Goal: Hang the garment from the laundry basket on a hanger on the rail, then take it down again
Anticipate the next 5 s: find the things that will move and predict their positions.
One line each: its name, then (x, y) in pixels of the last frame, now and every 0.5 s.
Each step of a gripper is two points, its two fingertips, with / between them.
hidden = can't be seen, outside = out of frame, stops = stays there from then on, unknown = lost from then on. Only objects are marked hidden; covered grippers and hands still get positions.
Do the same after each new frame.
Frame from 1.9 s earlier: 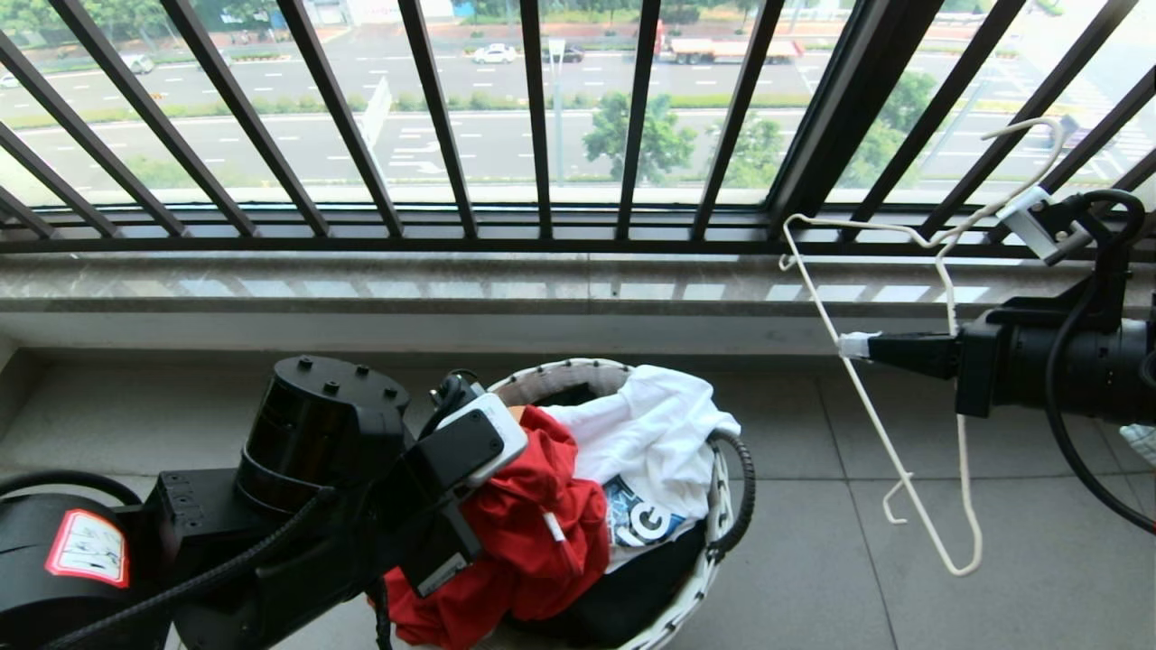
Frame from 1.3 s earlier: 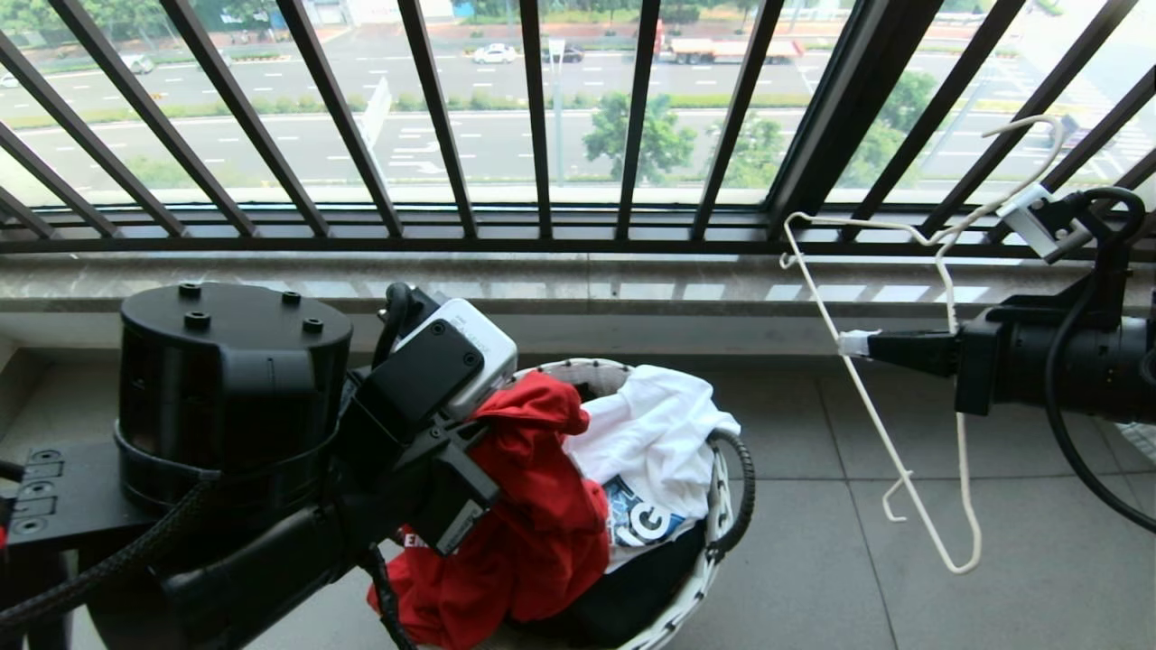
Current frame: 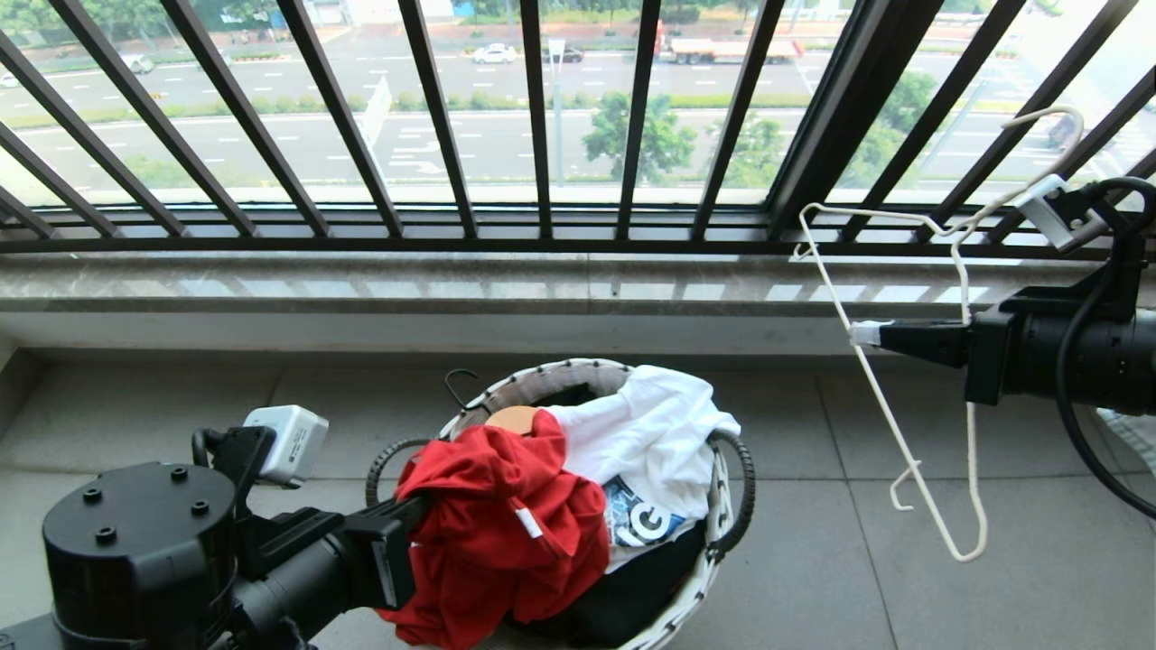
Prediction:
robot's left gripper: (426, 497)/(432, 497) (400, 526)/(422, 527) (365, 519)/(434, 532) (407, 530)/(493, 573) (447, 512)/(537, 551) (466, 516)/(515, 537) (486, 495)/(491, 497) (530, 441)/(535, 443) (464, 437)/(468, 439) (435, 491)/(437, 493) (398, 498)/(413, 516)

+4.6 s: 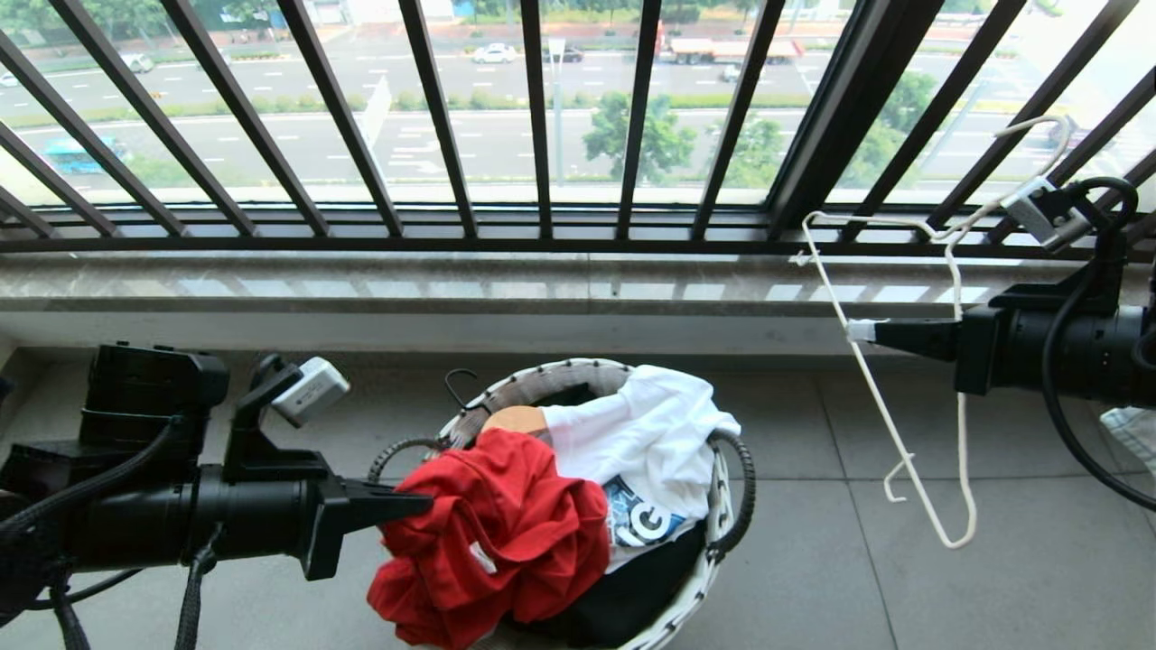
robot's left gripper: (430, 499)/(432, 501) (389, 492)/(411, 515) (352, 493)/(397, 545) (358, 563)/(376, 581) (365, 643)/outside (353, 603)/(418, 645) (355, 527)/(443, 568) (332, 496)/(434, 543) (329, 493)/(437, 540) (325, 507)/(434, 556) (305, 523)/(414, 565)

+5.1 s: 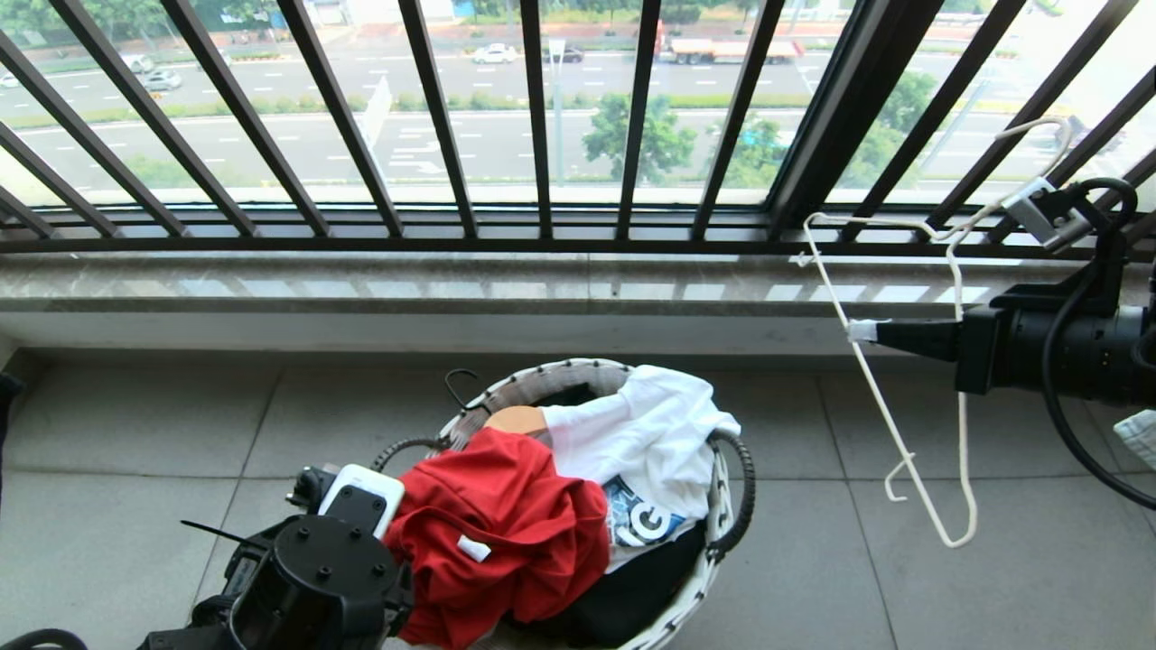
robot's left gripper: (304, 522)/(413, 564) (307, 503)/(421, 535) (305, 502)/(418, 531) (321, 500)/(431, 528) (341, 505)/(404, 522) (370, 506)/(374, 507) (438, 406)/(442, 408) (477, 358)/(480, 360) (482, 494)/(485, 497) (493, 496)/(520, 524) (447, 508)/(503, 583)

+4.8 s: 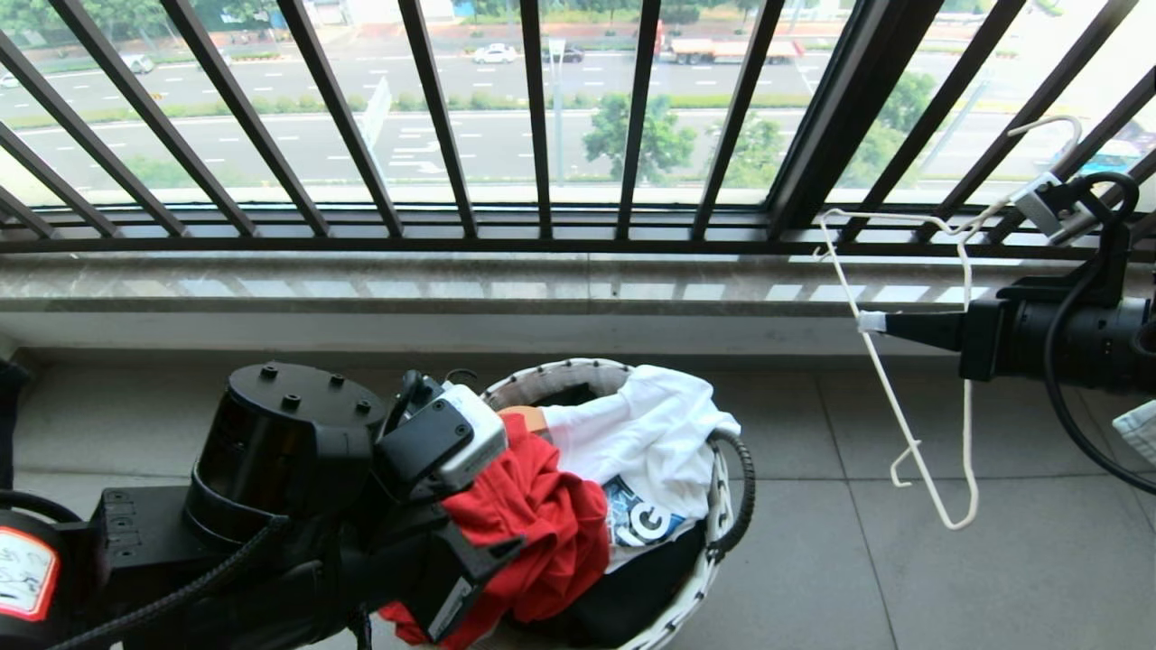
robot's left gripper: (478, 487)/(528, 545) (442, 507)/(503, 597) (465, 491)/(520, 593) (467, 502)/(516, 608) (463, 461)/(516, 556) (448, 414)/(509, 502) (439, 424)/(502, 517) (444, 415)/(512, 504) (457, 438)/(521, 531) (461, 442)/(525, 533) (465, 406)/(530, 487)

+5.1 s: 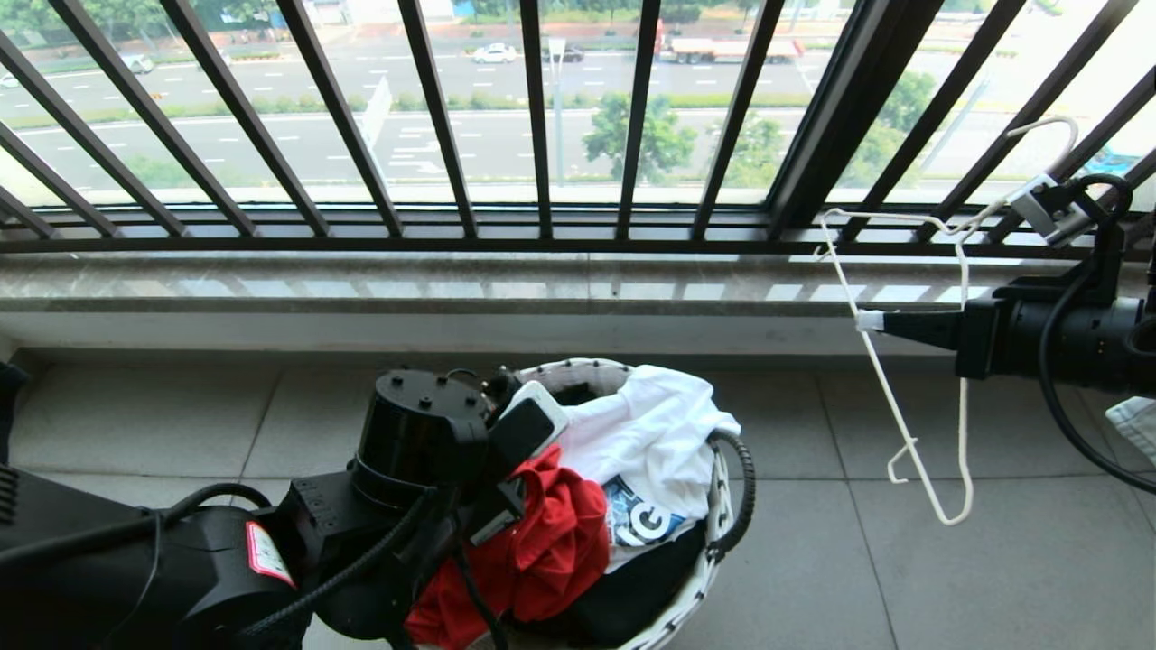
red T-shirt: (506, 536) (500, 534) (496, 533) (499, 534) (500, 534) (500, 534) (500, 534) (500, 534) (499, 533) (493, 527) (491, 518)
robot's left gripper: (463, 398)/(529, 478) (447, 367)/(518, 448) (435, 385)/(506, 467) (438, 410)/(505, 493) (451, 406)/(516, 487) (444, 394)/(510, 472) (444, 393)/(510, 469) (463, 417)/(490, 447) (474, 428)/(476, 431) (468, 399)/(471, 401) (503, 384)/(506, 386)

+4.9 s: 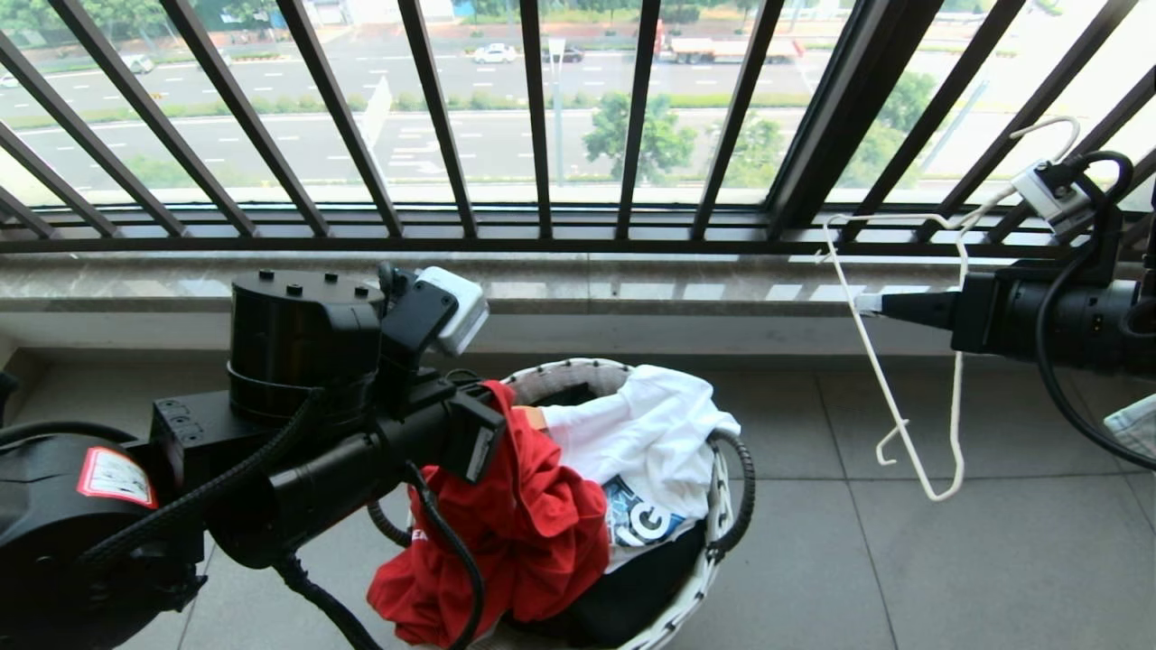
red T-shirt: (491, 520) (491, 512) (489, 511) (490, 509) (495, 507) (501, 509) (505, 514) (508, 519) (508, 523) (504, 517) (503, 499)
white wire hanger: (925, 303) (922, 299) (921, 298) (921, 298) (923, 296) (923, 298) (923, 300) (923, 302) (923, 302) (921, 304) (907, 340)
robot's left gripper: (497, 384)/(500, 386) (499, 367)/(502, 369) (492, 372)/(495, 373) (488, 363)/(491, 365) (482, 356)/(485, 357) (481, 354)/(484, 355) (481, 356)/(484, 357) (481, 357)/(484, 358) (482, 356)/(485, 357) (483, 354)/(486, 355) (487, 321)/(491, 322)
robot's right gripper: (863, 303)/(869, 304) (859, 297)/(865, 299) (860, 297)/(866, 298) (861, 296)/(867, 297) (862, 295)/(868, 296) (862, 296)/(867, 297) (862, 297)/(867, 298) (860, 300)/(866, 300) (860, 299)/(866, 300) (860, 300)/(866, 301) (835, 327)/(841, 327)

